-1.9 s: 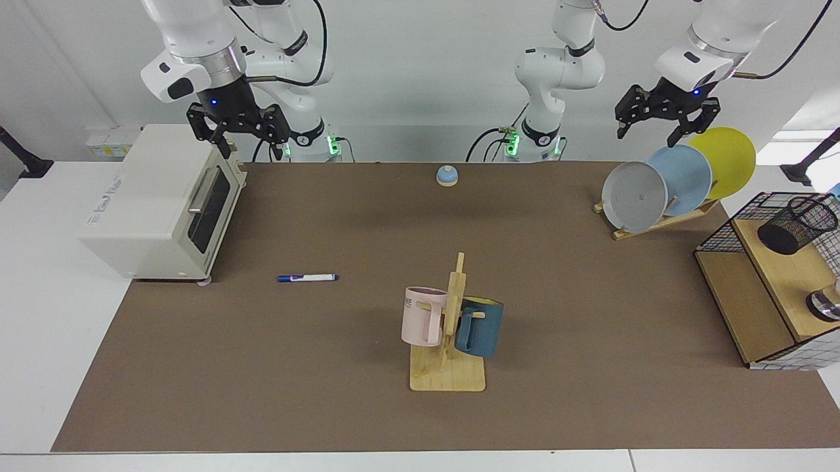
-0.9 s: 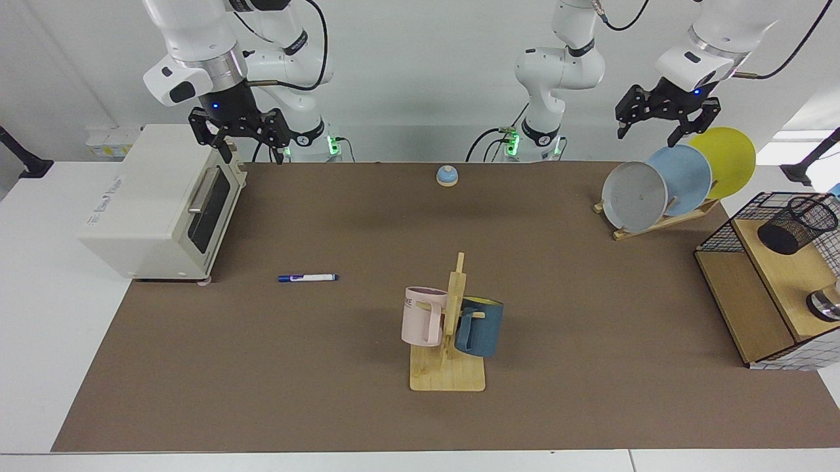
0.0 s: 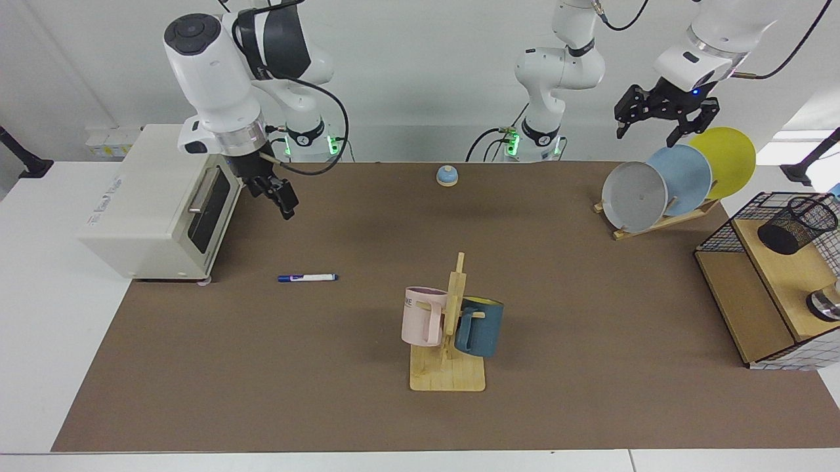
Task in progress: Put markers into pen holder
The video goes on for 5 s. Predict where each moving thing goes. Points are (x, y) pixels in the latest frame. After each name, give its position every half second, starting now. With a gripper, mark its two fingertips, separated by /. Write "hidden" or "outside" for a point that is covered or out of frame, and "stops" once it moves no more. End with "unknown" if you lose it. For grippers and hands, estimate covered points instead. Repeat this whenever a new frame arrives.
white marker with blue cap: (307, 278) (307, 278) (307, 278) (307, 278) (307, 278) (307, 278) (307, 278) (307, 278) (307, 277) (306, 266) (311, 226)
robot's right gripper: (261, 197)/(290, 218) (283, 224)/(294, 254) (294, 241)/(292, 273) (297, 258)/(293, 289) (305, 263)/(303, 293) (305, 264)/(304, 293) (299, 266)/(297, 293) (304, 267)/(304, 291) (305, 278)/(305, 283) (301, 275)/(301, 280) (297, 237)/(297, 242)

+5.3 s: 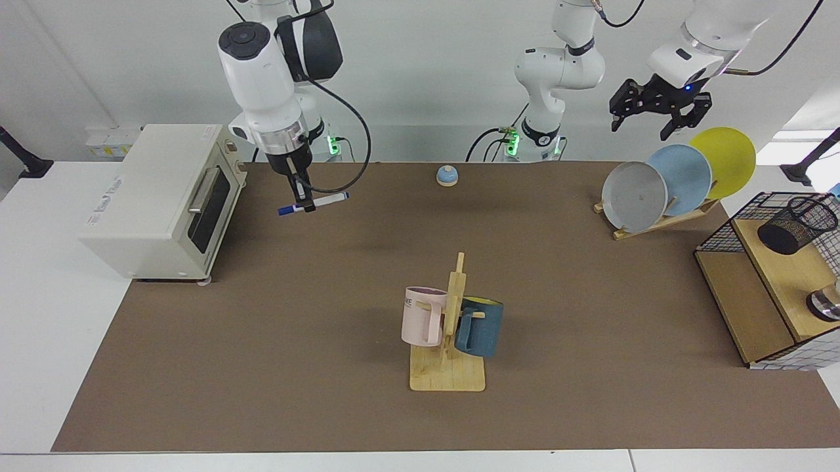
white marker with blue cap: (314, 203) (373, 168) (414, 165) (433, 169) (439, 167) stops
robot's left gripper: (615, 130)/(661, 138) (597, 128)/(643, 138) (557, 118)/(593, 145) (501, 128)/(524, 157) (477, 138)/(496, 166) (447, 153)/(461, 180) (448, 158)/(459, 180) (448, 162)/(455, 177) stops
robot's right gripper: (311, 205)/(312, 210) (371, 169)/(374, 174) (409, 168)/(411, 173) (436, 171)/(438, 175) stops

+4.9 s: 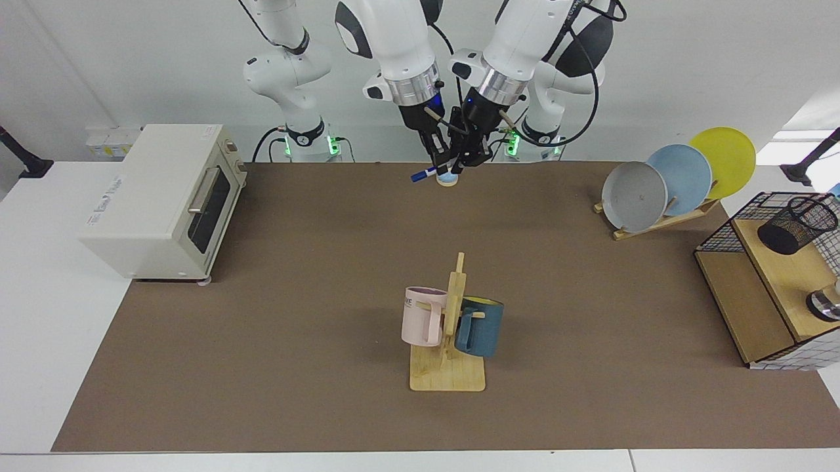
white marker with blue cap: (442, 167) (442, 168) (442, 168) (445, 169) (457, 173) (487, 176) (518, 173) (551, 170) (614, 161) (690, 157) (738, 157)
robot's left gripper: (449, 163)/(455, 174) (450, 166)/(453, 171) (451, 166)/(454, 171) (455, 166)/(458, 171) (469, 170)/(473, 176) (500, 171)/(504, 176) (531, 162)/(536, 166) (557, 154)/(563, 158) (623, 146)/(631, 150) (698, 139)/(706, 143) (773, 139)/(780, 145)
robot's right gripper: (440, 168)/(443, 173) (441, 170)/(444, 174) (439, 168)/(444, 177) (404, 169)/(422, 192) (322, 175)/(353, 192) (271, 175)/(314, 183) (244, 177)/(291, 181) (229, 173)/(277, 178) (237, 173)/(284, 177) stops

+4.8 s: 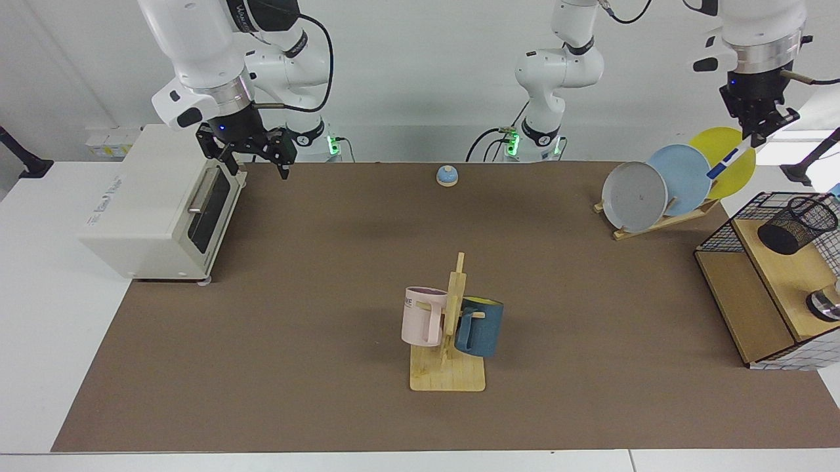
white marker with blue cap: (730, 157) (751, 156) (766, 154) (826, 166) (835, 187) (827, 197) (820, 207) (810, 219) (806, 226) stops
robot's left gripper: (752, 140)/(759, 145) (776, 140)/(782, 145) (793, 139)/(798, 144) outside outside outside outside (837, 205)/(839, 211) (827, 212)/(830, 219) stops

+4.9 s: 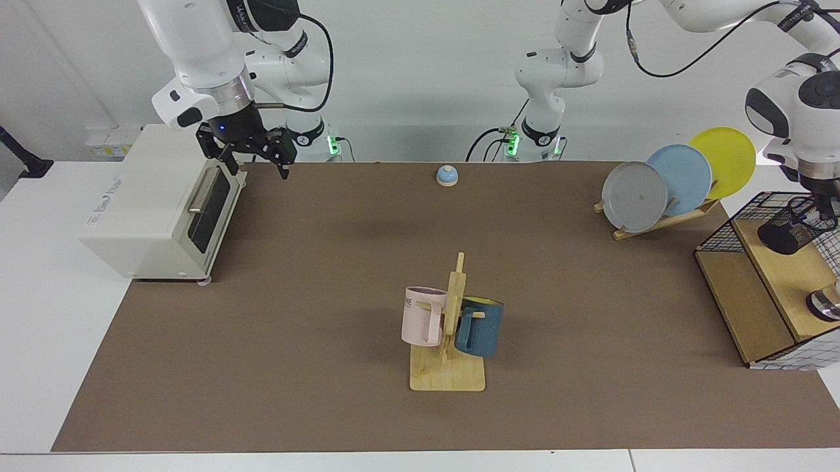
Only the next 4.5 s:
robot's left gripper: (824, 213)/(827, 219) (821, 208)/(829, 224) (836, 201)/outside outside (753, 166)/(799, 192) (632, 155)/(682, 171) (614, 153)/(662, 163) (627, 154)/(676, 162) (634, 155)/(684, 161) (634, 155)/(684, 161)

